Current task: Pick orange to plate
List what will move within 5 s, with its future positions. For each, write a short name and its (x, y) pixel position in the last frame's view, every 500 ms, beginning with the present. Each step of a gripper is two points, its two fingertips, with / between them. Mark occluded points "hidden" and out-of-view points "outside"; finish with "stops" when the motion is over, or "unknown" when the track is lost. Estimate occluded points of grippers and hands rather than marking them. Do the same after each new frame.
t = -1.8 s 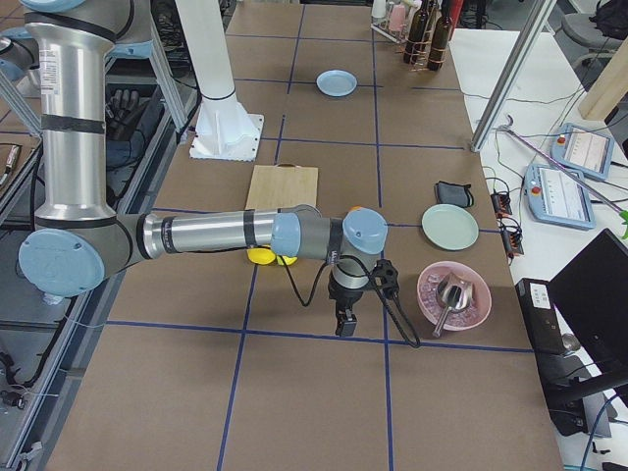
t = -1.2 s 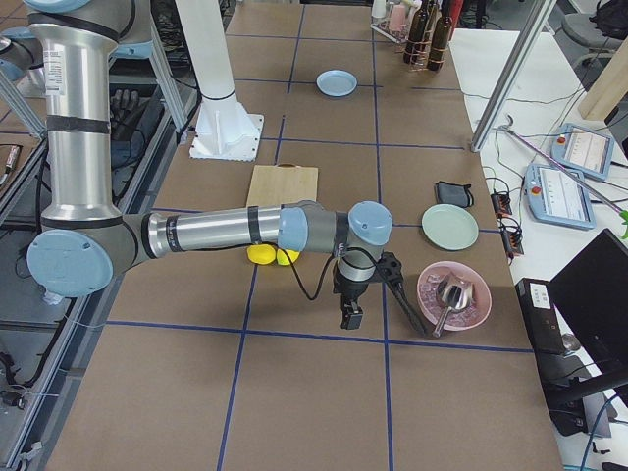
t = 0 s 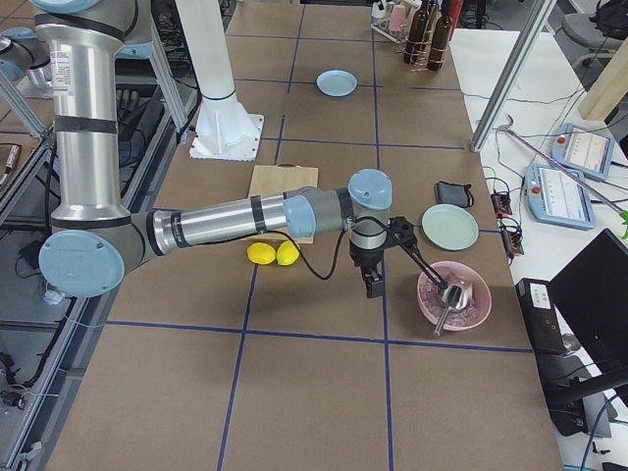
light blue plate: (337, 83) (337, 83) (337, 83) (337, 83) (338, 86) (341, 92) (348, 111) (355, 129) (349, 136) (346, 139) (344, 140)
robot's left gripper: (389, 3)/(382, 11) (366, 54)/(361, 61) (351, 68)/(349, 76) (345, 74)/(343, 80) (343, 79)/(342, 79) (347, 79)/(346, 80) (362, 93)/(362, 93) (357, 118)/(357, 118) (348, 127)/(348, 128) (352, 112)/(349, 119) (377, 55)/(369, 66)

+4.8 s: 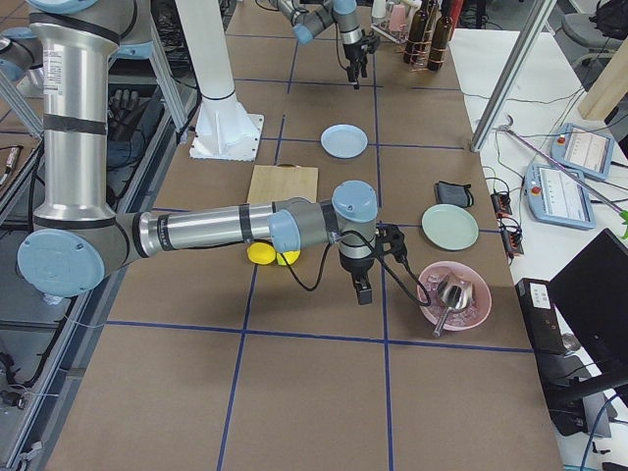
orange fruit: hidden hidden hidden hidden hidden hidden (358, 217) (358, 217) (358, 217) (358, 217) (363, 169)
robot's left gripper: (367, 75)/(360, 86) (382, 24)/(374, 34) (365, 6)/(360, 15) outside/(346, 6) outside stops
robot's right gripper: (355, 271)/(363, 301) (355, 271)/(363, 301) (355, 271)/(364, 301) (356, 269)/(365, 299) (364, 252)/(374, 280) (372, 213)/(380, 237) (371, 201)/(378, 221) (364, 206)/(371, 226) (358, 210)/(365, 229) (359, 208)/(364, 223) (364, 163)/(366, 177)

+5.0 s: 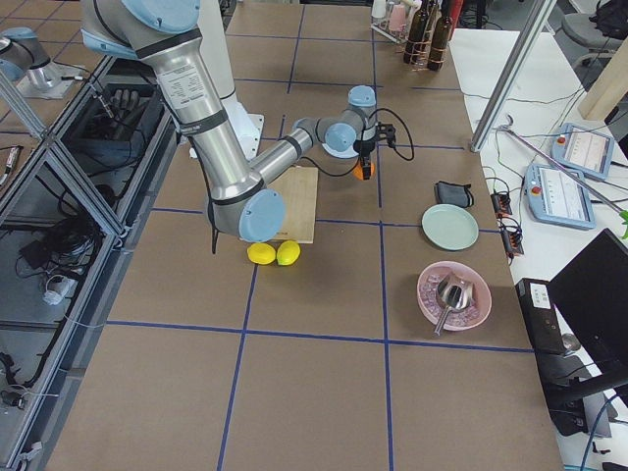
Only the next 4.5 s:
orange fruit: (363, 170) (359, 148) (355, 138) (352, 138) stops
robot's right gripper: (364, 164)/(366, 179) (358, 135)/(358, 147) (352, 136)/(351, 147) (355, 131)/(355, 145) (380, 134)/(383, 151) (396, 192)/(408, 214) (376, 269)/(386, 299) (330, 317)/(333, 353) stops

